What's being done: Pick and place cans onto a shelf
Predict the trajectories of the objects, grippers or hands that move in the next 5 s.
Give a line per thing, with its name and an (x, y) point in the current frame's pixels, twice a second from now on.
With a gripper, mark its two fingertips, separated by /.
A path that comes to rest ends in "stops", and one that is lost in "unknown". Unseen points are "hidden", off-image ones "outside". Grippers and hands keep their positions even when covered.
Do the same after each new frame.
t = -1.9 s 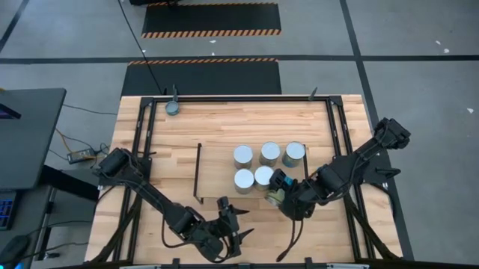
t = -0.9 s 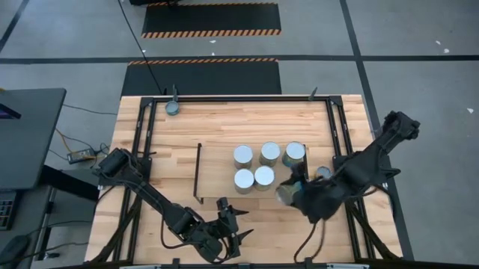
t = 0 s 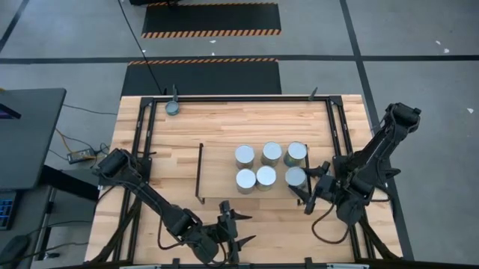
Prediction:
robot's right gripper: (289, 184)/(296, 168) (287, 188)/(294, 169) (291, 190)/(297, 167) (294, 184)/(295, 166) (294, 182)/(294, 174) (295, 183)/(294, 177) (297, 182)/(296, 177) (289, 178)/(288, 172) (264, 178)/(263, 173) (269, 178)/(268, 172) (268, 176)/(268, 171)

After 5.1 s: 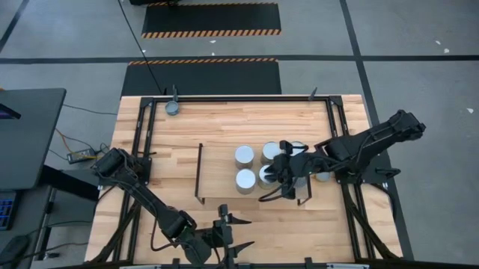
robot's left gripper: (252, 222)/(254, 241) (251, 224)/(253, 243) (250, 225)/(253, 244) (245, 222)/(248, 240) (232, 204)/(237, 222) (228, 209)/(232, 226) (226, 212)/(230, 230) (227, 207)/(233, 224) (227, 208)/(232, 226) (227, 211)/(231, 229) (227, 213)/(231, 231)
robot's right gripper: (266, 177)/(266, 171) (269, 182)/(269, 177) (267, 181)/(267, 175) (279, 176)/(278, 170) (312, 154)/(312, 149) (323, 135)/(324, 127) (334, 184)/(330, 176) (344, 219)/(341, 211) (328, 216)/(328, 207) (324, 191)/(328, 184) (320, 182)/(326, 178)

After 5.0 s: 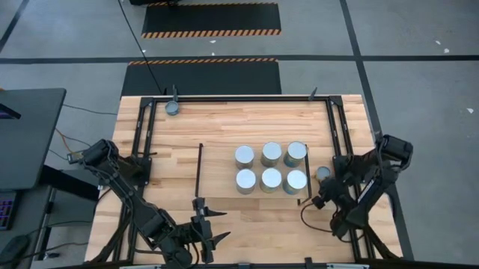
short can with yellow label: (323, 174) (322, 174) (322, 177) (320, 182) (319, 183) (317, 183) (317, 183) (318, 188) (312, 213) (302, 242) (292, 236)
robot's left gripper: (227, 213)/(231, 231) (227, 214)/(231, 232) (228, 216)/(231, 234) (228, 217)/(231, 235) (228, 217)/(231, 235) (228, 217)/(231, 235) (228, 217)/(231, 235) (229, 217)/(232, 235) (233, 222)/(236, 240) (252, 234)/(253, 251) (271, 217)/(272, 239)
robot's right gripper: (320, 182)/(326, 178) (322, 177)/(328, 173) (322, 179)/(328, 175) (319, 196)/(324, 190) (327, 193)/(326, 182) (317, 191)/(315, 177) (315, 191)/(313, 177) (315, 194)/(313, 181) (319, 213)/(318, 206) (297, 246)/(295, 238) (286, 234)/(285, 227)

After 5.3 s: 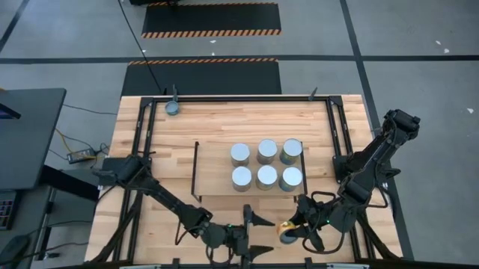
short can with yellow label: (287, 232) (284, 235) (280, 232) (256, 228) (232, 224) (217, 209) (214, 178) (216, 183) stops
robot's left gripper: (275, 224)/(274, 247) (285, 225)/(280, 247) (287, 226)/(281, 245) (284, 231)/(279, 248) (254, 244)/(251, 263) (213, 191)/(222, 207) (214, 168)/(222, 183) (216, 179)/(220, 196) (223, 175)/(226, 191) stops
robot's right gripper: (285, 235)/(284, 227) (282, 236)/(280, 229) (277, 232)/(275, 226) (276, 232)/(273, 224) (280, 238)/(275, 227) (307, 258)/(300, 244) (313, 261)/(306, 248) (312, 260)/(306, 246) (307, 255)/(301, 242) stops

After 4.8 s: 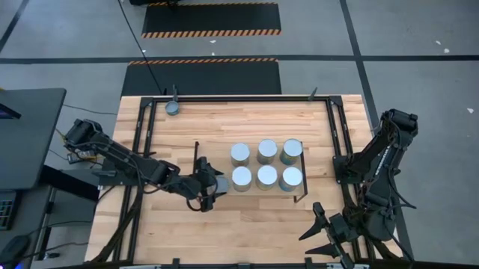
short can with yellow label: (219, 185) (217, 182) (217, 182) (217, 178) (218, 171) (219, 165) (218, 158) (218, 154) stops
robot's left gripper: (224, 174)/(227, 192) (221, 166)/(224, 186) (220, 196)/(220, 214) (224, 191)/(225, 196) (223, 178)/(224, 182) (223, 174)/(224, 178) (223, 163)/(224, 167) (222, 160)/(223, 164) (208, 141)/(210, 145) (163, 99)/(167, 100) (159, 101)/(169, 100)
robot's right gripper: (304, 253)/(299, 240) (304, 253)/(299, 240) (304, 253)/(299, 240) (303, 252)/(298, 239) (303, 252)/(298, 239) (303, 252)/(298, 239) (303, 252)/(298, 239) (303, 252)/(297, 239) (303, 252)/(297, 239) (299, 248)/(294, 235) (292, 242)/(288, 227)

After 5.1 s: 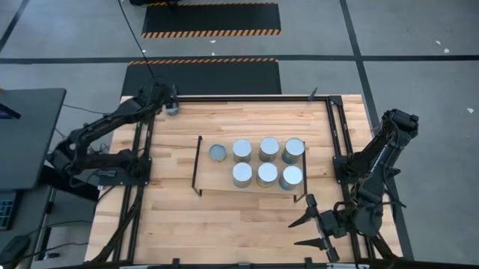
short can with teal label: (172, 108) hidden hidden hidden (173, 109) (172, 113) (168, 118) (163, 119) stops
robot's left gripper: (156, 103)/(168, 100) (160, 115)/(174, 109) (163, 107)/(177, 102) (163, 108)/(176, 101) (167, 104)/(181, 99) (172, 104)/(184, 102) (176, 110)/(184, 109) (163, 115)/(172, 117) (165, 117)/(172, 119) (163, 117)/(169, 119) (165, 119)/(166, 119)

